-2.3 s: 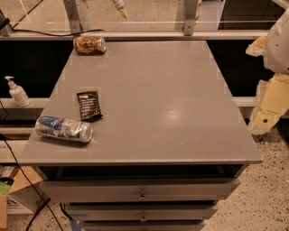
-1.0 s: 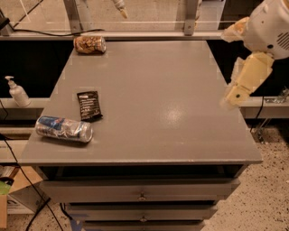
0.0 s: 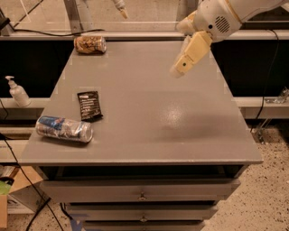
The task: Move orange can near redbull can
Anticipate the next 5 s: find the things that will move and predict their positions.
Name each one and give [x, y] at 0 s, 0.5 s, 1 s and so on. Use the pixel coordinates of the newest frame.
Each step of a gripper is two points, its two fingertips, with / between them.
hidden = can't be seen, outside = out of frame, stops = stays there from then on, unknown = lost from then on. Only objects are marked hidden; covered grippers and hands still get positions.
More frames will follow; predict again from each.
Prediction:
robot gripper: [173, 74]/[177, 28] [169, 73]/[177, 26] [157, 63]/[169, 19] [142, 52]/[157, 12] [129, 47]/[145, 11] [120, 47]/[139, 13] [120, 46]/[140, 14] [116, 43]/[139, 16] [103, 47]/[127, 21] [103, 49]/[127, 23] [98, 52]/[122, 27]

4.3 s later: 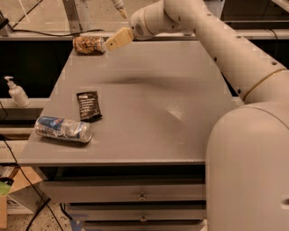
orange can: [90, 45] [90, 45] [90, 45] [90, 45] [90, 45] [90, 45] [88, 45] [85, 45] [84, 45] [85, 42] [88, 42]
robot gripper: [105, 47]/[128, 21] [100, 51]/[123, 26] [94, 54]/[117, 29] [88, 56]/[108, 32] [82, 58]/[100, 34] [80, 57]/[99, 34] [81, 55]/[97, 35] [83, 53]/[95, 36] [87, 48]/[93, 37] [88, 45]/[93, 34] [93, 45]/[97, 33]

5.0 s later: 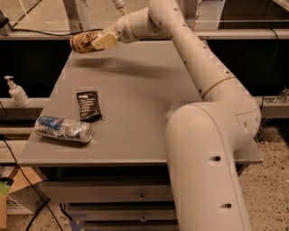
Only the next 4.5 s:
orange can: [88, 42] [88, 48] [89, 54] [88, 60] [85, 68] [78, 79] [72, 93] [70, 102] stops
robot gripper: [93, 45]/[97, 33] [94, 50]/[98, 39] [95, 56]/[99, 45] [94, 63]/[98, 51] [91, 70]/[96, 57] [86, 82]/[91, 67] [83, 95]/[87, 80] [81, 106]/[87, 87] [82, 110]/[92, 84] [82, 113]/[98, 81]

